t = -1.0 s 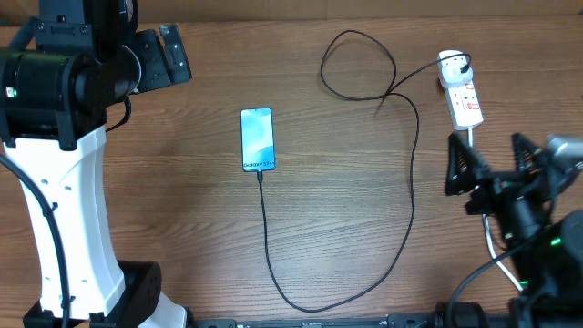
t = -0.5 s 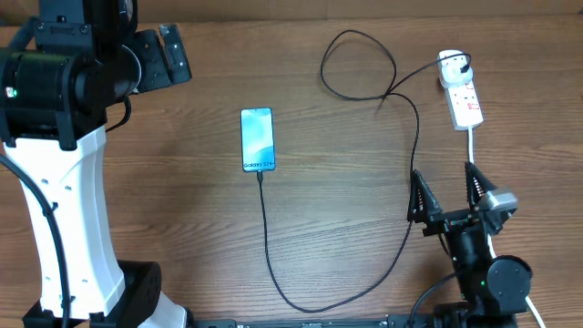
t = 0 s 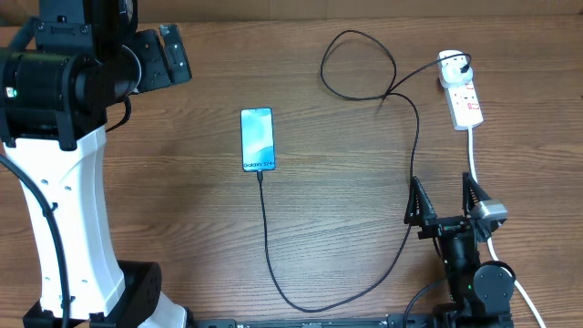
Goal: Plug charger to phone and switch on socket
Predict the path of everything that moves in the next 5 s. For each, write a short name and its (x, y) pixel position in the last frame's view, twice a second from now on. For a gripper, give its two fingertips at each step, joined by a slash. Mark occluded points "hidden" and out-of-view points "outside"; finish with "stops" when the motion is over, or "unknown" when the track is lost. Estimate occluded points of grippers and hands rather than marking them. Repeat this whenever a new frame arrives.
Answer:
robot's left gripper: (115, 72)/(177, 55) (115, 72)/(177, 55) (115, 72)/(177, 55) (107, 66)/(170, 48) (112, 107)/(177, 109) (136, 164)/(195, 173) (149, 183)/(204, 192) (155, 184)/(207, 193) stops

